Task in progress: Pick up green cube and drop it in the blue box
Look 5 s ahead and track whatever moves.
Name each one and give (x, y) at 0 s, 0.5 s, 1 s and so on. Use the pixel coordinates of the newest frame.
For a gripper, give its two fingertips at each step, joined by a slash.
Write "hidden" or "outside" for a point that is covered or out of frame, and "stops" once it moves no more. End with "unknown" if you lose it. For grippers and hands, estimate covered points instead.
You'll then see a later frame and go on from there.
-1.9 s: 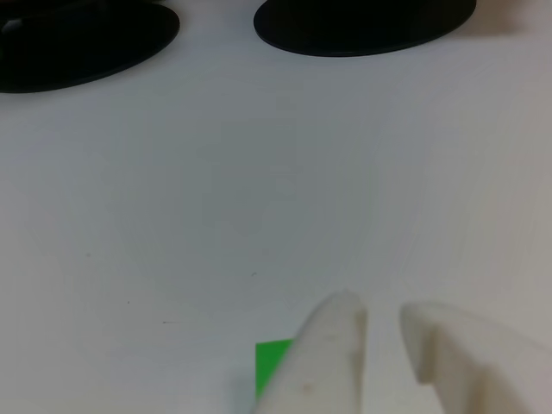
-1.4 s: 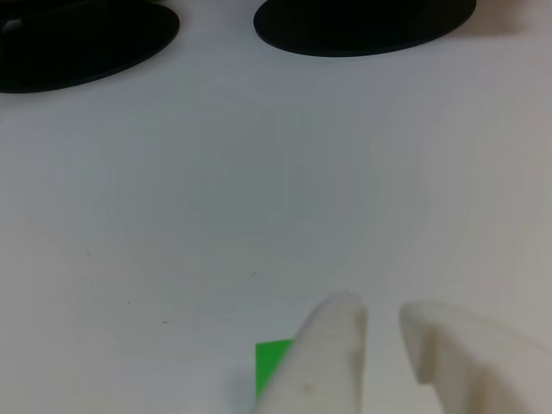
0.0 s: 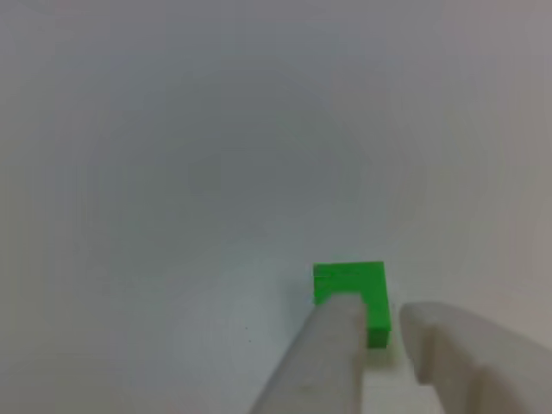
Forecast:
green cube: (352, 304) (382, 207) (412, 110) (421, 119) (434, 155) (461, 199) (487, 236) (511, 271) (524, 304) (494, 314) (467, 321)
white robot gripper: (348, 295)/(409, 306) (348, 295)/(409, 306) (348, 295)/(409, 306) (348, 295)/(516, 368) (348, 295)/(550, 409) (348, 295)/(550, 412) (348, 295)/(550, 412) (348, 295)/(550, 412) (348, 295)/(550, 412) (348, 295)/(550, 400) (348, 295)/(547, 379)

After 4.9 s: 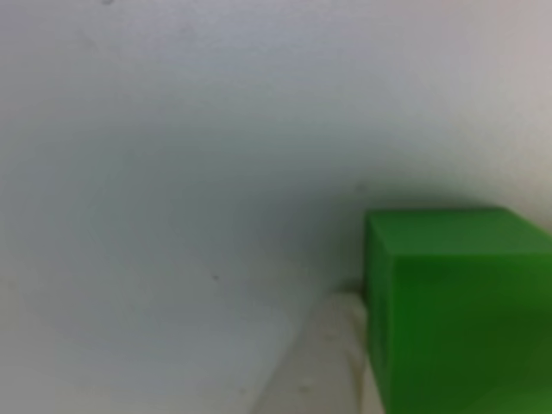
green cube: (470, 321) (457, 322) (448, 323) stops
white robot gripper: (348, 295)/(550, 388) (347, 295)/(529, 342) (347, 295)/(513, 310) stops

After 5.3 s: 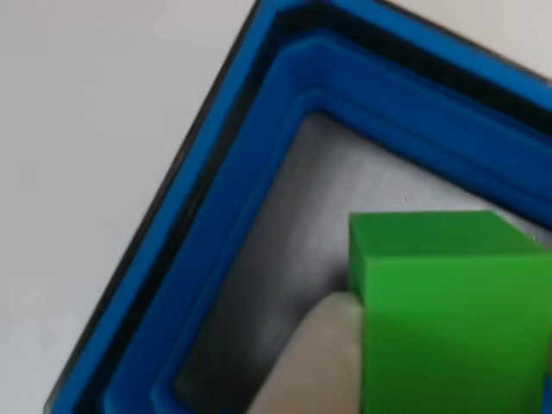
green cube: (448, 323) (449, 323) (402, 303) (323, 272) (310, 205) (298, 54) (294, 2) (298, 1) hidden hidden hidden
white robot gripper: (347, 295)/(513, 310) (347, 295)/(513, 310) (347, 295)/(528, 333) (348, 295)/(550, 371) (348, 295)/(550, 371) (348, 295)/(550, 370) (348, 295)/(526, 354) (348, 295)/(423, 304) (348, 295)/(418, 305) (348, 295)/(413, 305) (348, 295)/(409, 306)

